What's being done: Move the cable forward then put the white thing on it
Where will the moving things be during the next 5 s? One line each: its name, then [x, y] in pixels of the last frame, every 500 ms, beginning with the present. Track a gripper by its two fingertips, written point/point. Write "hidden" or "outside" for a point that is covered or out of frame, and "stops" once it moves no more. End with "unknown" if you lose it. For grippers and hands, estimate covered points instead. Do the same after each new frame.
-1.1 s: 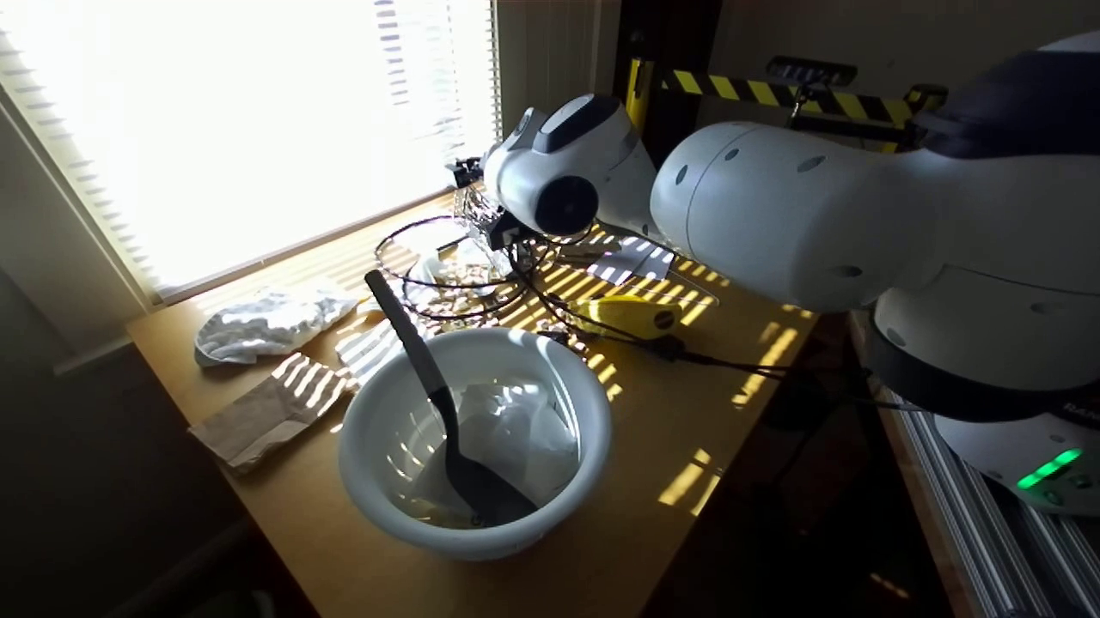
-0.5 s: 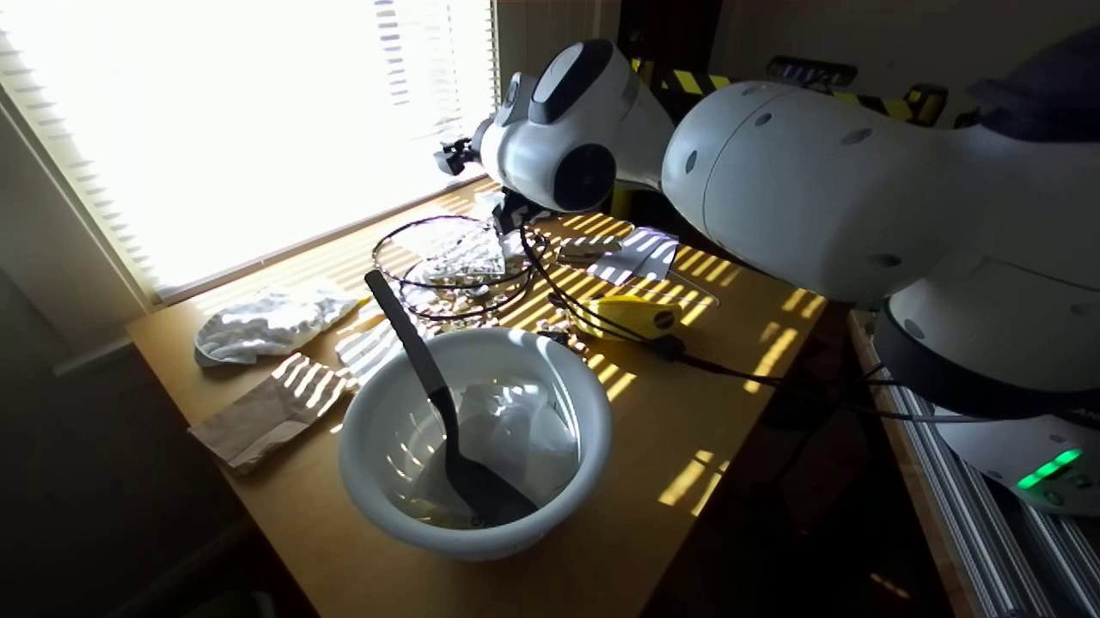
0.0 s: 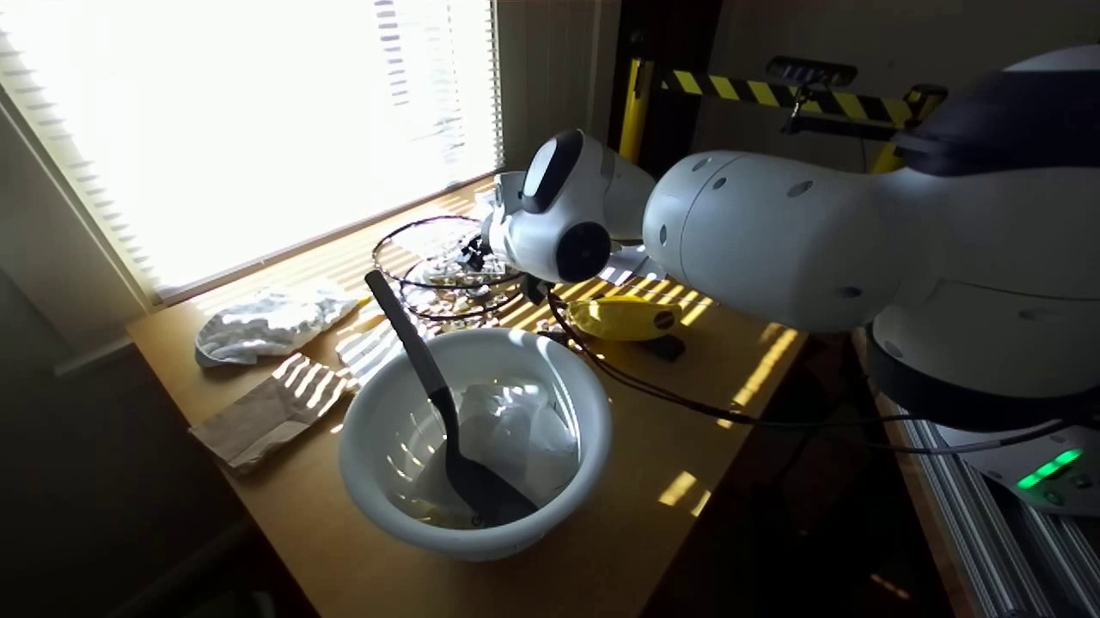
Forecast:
gripper: [494, 207]/[464, 245] [495, 232]/[481, 274] [480, 228]/[474, 271] [456, 227]/[455, 271] [462, 226]/[461, 266] [459, 234]/[458, 252] [455, 223]/[454, 225] [469, 207]/[468, 208] [496, 210]/[495, 211] [526, 229]/[524, 229] [542, 229]/[540, 229]

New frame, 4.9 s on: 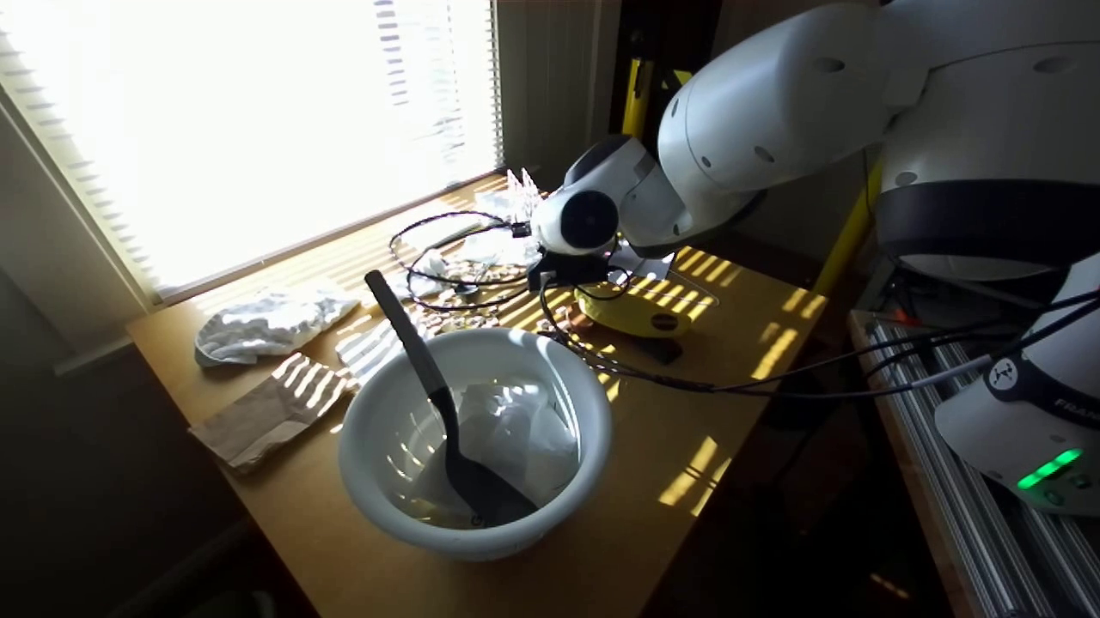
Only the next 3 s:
gripper: [540, 229]/[539, 229] [539, 235]/[537, 235] [511, 240]/[509, 240] [519, 237]/[517, 238] [537, 233]/[515, 241] [534, 208]/[492, 226] [519, 174]/[476, 200]

